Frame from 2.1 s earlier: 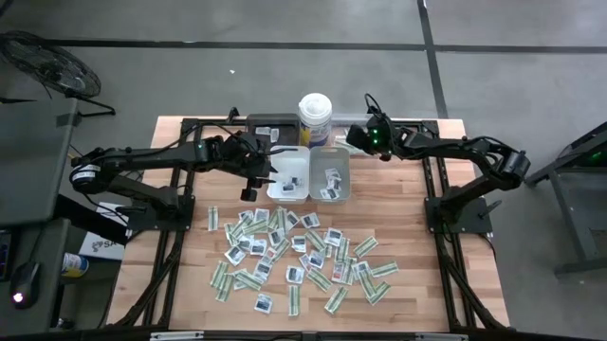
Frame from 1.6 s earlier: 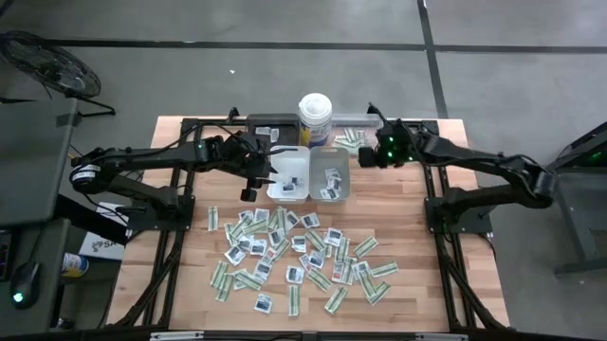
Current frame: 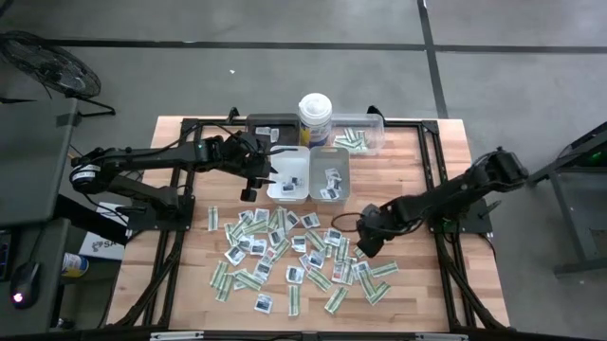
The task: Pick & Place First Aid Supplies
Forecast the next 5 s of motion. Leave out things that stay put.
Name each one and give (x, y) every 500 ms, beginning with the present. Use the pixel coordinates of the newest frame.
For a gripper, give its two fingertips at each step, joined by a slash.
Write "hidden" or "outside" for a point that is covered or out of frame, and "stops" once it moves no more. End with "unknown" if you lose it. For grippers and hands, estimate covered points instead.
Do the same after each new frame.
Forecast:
green wrapped bandage: (365, 246) hidden hidden hidden hidden hidden hidden (345, 143) stops
robot's right gripper: (374, 241)/(380, 235) (370, 247)/(378, 241) (371, 247)/(376, 244) (371, 239)/(371, 239) (368, 221)/(368, 221) (367, 173)/(367, 173) (364, 141)/(364, 141) (351, 134)/(351, 134) (351, 139)/(351, 139) (349, 137)/(351, 140) (347, 136)/(350, 139)

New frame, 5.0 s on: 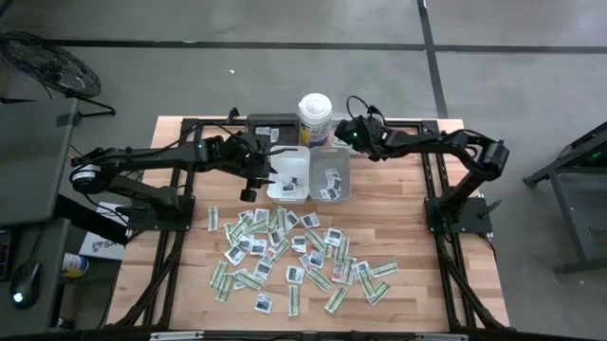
robot's left gripper: (277, 173)/(275, 182) (277, 173)/(275, 182) (277, 174)/(275, 183) (277, 176)/(276, 184) (284, 194)/(283, 203) (300, 215)/(299, 224) (299, 221)/(298, 230) (281, 221)/(278, 230) (274, 221)/(272, 230) stops
robot's right gripper: (347, 136)/(350, 139) (350, 133)/(355, 133) (348, 151)/(352, 149) (346, 179)/(349, 176) (349, 200)/(350, 198) (351, 217)/(351, 217) (342, 243)/(342, 241) (333, 234)/(330, 224) stops

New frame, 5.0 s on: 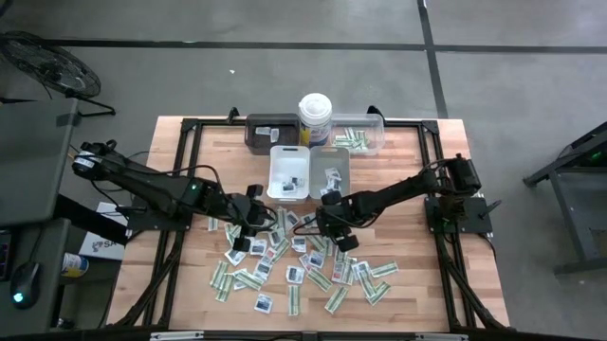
square white wipe packet: hidden hidden hidden hidden hidden hidden hidden hidden (340, 225) hidden (331, 184)
robot's right gripper: (334, 230)/(332, 224) (335, 230)/(333, 224) (336, 228)/(335, 228) (338, 229)/(338, 229) (341, 232)/(340, 232) (339, 236)/(341, 226) (341, 238)/(344, 230) (342, 234)/(342, 233) (341, 233)/(341, 233) (338, 207)/(338, 207) (340, 185)/(340, 185)

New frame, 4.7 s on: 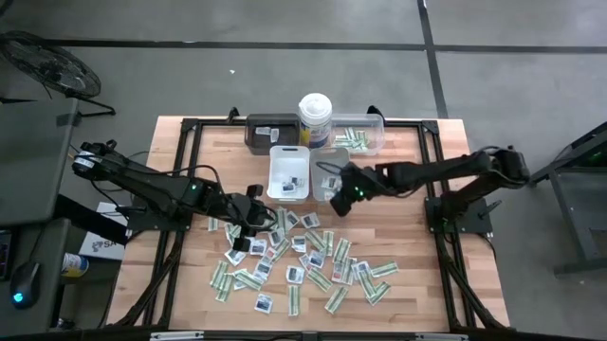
robot's right gripper: (338, 194)/(338, 194) (340, 186)/(340, 186) (339, 187)/(341, 185) (339, 189)/(342, 186) (332, 211)/(333, 206) (321, 232)/(320, 220) (311, 232)/(310, 218) (310, 228)/(309, 216) (312, 235)/(309, 225) (314, 229)/(311, 220) (305, 228)/(303, 218)

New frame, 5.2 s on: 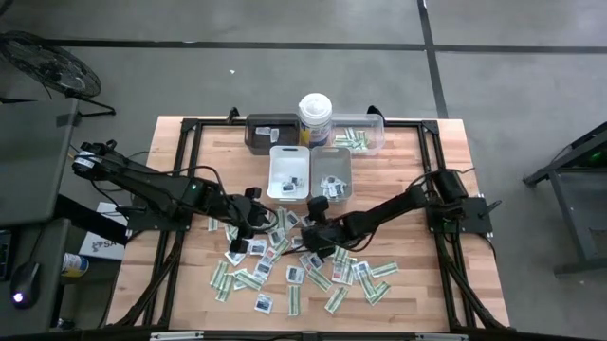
robot's right gripper: (309, 228)/(307, 218) (308, 237)/(308, 226) (307, 232)/(308, 222) (308, 232)/(309, 225) (311, 231)/(311, 231) (308, 233)/(308, 233) (304, 230)/(304, 230) (317, 201)/(317, 201) (334, 187)/(334, 187) (330, 182)/(330, 182) (331, 187)/(329, 182)

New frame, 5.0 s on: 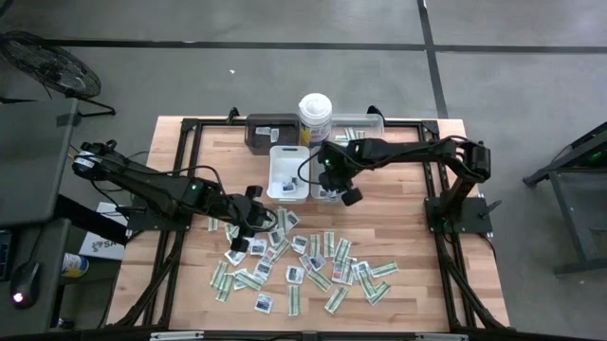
robot's left gripper: (272, 221)/(269, 230) (272, 217)/(271, 227) (283, 211)/(282, 221) (271, 213)/(268, 223) (258, 229)/(254, 238) (253, 235)/(249, 244) (252, 235)/(248, 244) (251, 234)/(246, 243) (251, 233)/(246, 242) (253, 229)/(249, 238) (263, 204)/(262, 214)
robot's right gripper: (331, 187)/(329, 182) (343, 192)/(343, 182) (368, 211)/(372, 204) (378, 244)/(388, 236) (388, 268)/(401, 262) (386, 265)/(398, 260) (387, 270)/(399, 265) (393, 269)/(401, 266) (400, 270)/(401, 269) (394, 262)/(394, 262) (383, 205)/(383, 205)

